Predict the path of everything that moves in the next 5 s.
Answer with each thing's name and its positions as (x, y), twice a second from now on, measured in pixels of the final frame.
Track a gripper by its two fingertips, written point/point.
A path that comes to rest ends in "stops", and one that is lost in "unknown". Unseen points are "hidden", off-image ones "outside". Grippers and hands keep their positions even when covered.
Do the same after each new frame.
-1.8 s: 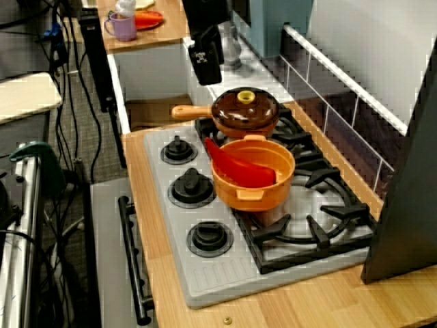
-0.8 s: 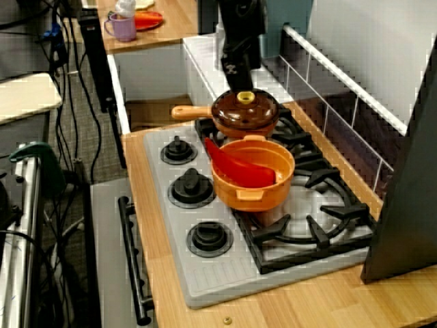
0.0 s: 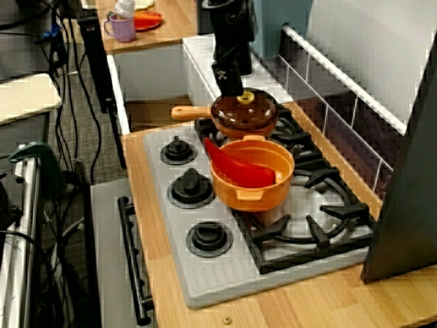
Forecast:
glass lid with yellow knob: (245, 108) (245, 108) (246, 109) (246, 109) (239, 96) (235, 93) (242, 102) (251, 114) (241, 136) (230, 154) (229, 150)
black robot gripper: (233, 96)/(243, 74) (239, 103)/(245, 82) (245, 111)/(250, 91) (249, 107)/(252, 95) (243, 92)/(245, 82) (239, 88)/(243, 78) (247, 98)/(252, 86) (256, 111)/(262, 98) (246, 134)/(252, 121) (234, 153)/(241, 139) (239, 156)/(249, 135)

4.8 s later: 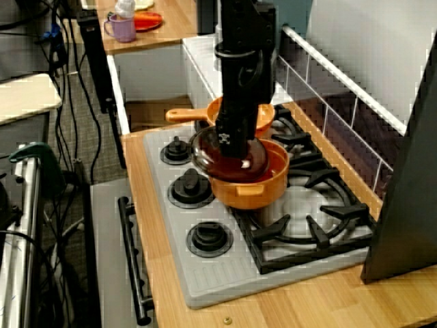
glass lid with yellow knob: (229, 154) (223, 147) (195, 154) stops
red chili pepper: (238, 166) (240, 160) (241, 156) stops
black robot gripper: (234, 156)/(242, 137) (248, 152)/(258, 129) (264, 130)/(272, 108) (255, 128)/(264, 106) (234, 113)/(246, 94) (203, 101)/(215, 82) (175, 98)/(186, 81) (155, 109)/(167, 92) (144, 122)/(156, 103) (151, 128)/(159, 111) (155, 140)/(161, 123)

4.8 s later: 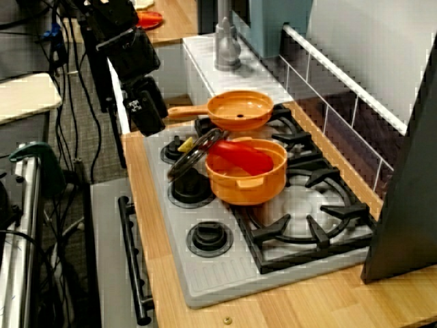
glass lid with yellow knob: (195, 154) (195, 154) (195, 154) (195, 154) (195, 154) (195, 154) (195, 154) (198, 152) (204, 151) (199, 152) (196, 153)
black robot gripper: (154, 134)/(160, 118) (157, 146)/(163, 130) (163, 148)/(168, 133) (168, 150)/(172, 135) (163, 149)/(171, 134) (152, 149)/(167, 133) (151, 154)/(175, 133) (160, 167)/(187, 140) (169, 168)/(195, 138) (175, 157)/(202, 128) (178, 152)/(205, 124)

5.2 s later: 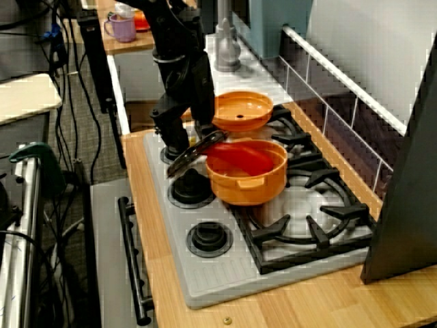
glass lid with yellow knob: (196, 153) (198, 153) (200, 150) (204, 150) (203, 149) (203, 140) (208, 118) (218, 86) (229, 74) (237, 68) (238, 73)
black robot gripper: (179, 151)/(206, 123) (177, 154)/(204, 128) (177, 159)/(202, 132) (180, 155)/(200, 134) (182, 150)/(195, 135) (183, 141)/(195, 127) (186, 119)/(199, 106) (197, 88)/(210, 75) (208, 76)/(220, 63) (217, 71)/(229, 57) (218, 75)/(230, 61)

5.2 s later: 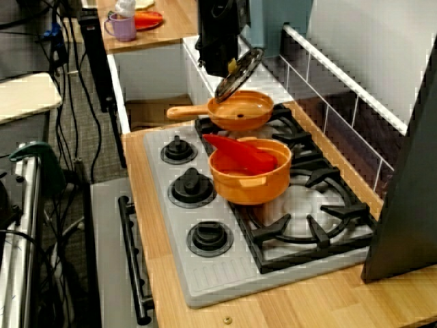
glass lid with yellow knob: (239, 74) (239, 77) (256, 92) (289, 113) (286, 112) stops
orange frying pan: (232, 111) (232, 111) (228, 110) (216, 107) hidden hidden hidden hidden hidden hidden hidden
black robot gripper: (218, 77)/(231, 63) (218, 79)/(231, 65) (216, 85)/(231, 68) (212, 90)/(231, 67) (210, 92)/(227, 70) (207, 94)/(223, 73) (204, 96)/(218, 76) (200, 93)/(209, 72) (211, 102)/(217, 80) (225, 114)/(227, 91) (235, 133)/(237, 109)

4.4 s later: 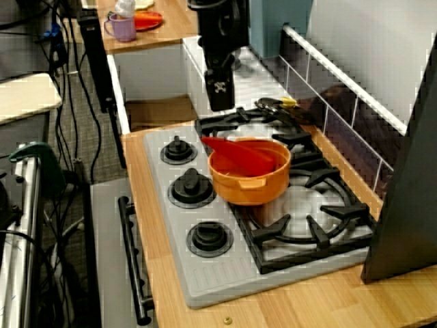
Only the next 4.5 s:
orange pot: (250, 171) (250, 171) (250, 171) (250, 171) (248, 171) (247, 171) (244, 172) (241, 173) stops
red chili pepper: (242, 155) (242, 155) (242, 155) (241, 156) (239, 158) (236, 161) (245, 140) (258, 113) (242, 85) (223, 63)
black robot gripper: (223, 110)/(225, 87) (233, 130)/(235, 106) (243, 149)/(246, 124) (250, 166)/(254, 140) (249, 172)/(252, 147) (247, 178)/(251, 153) (257, 160)/(260, 135) (270, 135)/(272, 111) (254, 107)/(256, 84) (236, 84)/(238, 63)

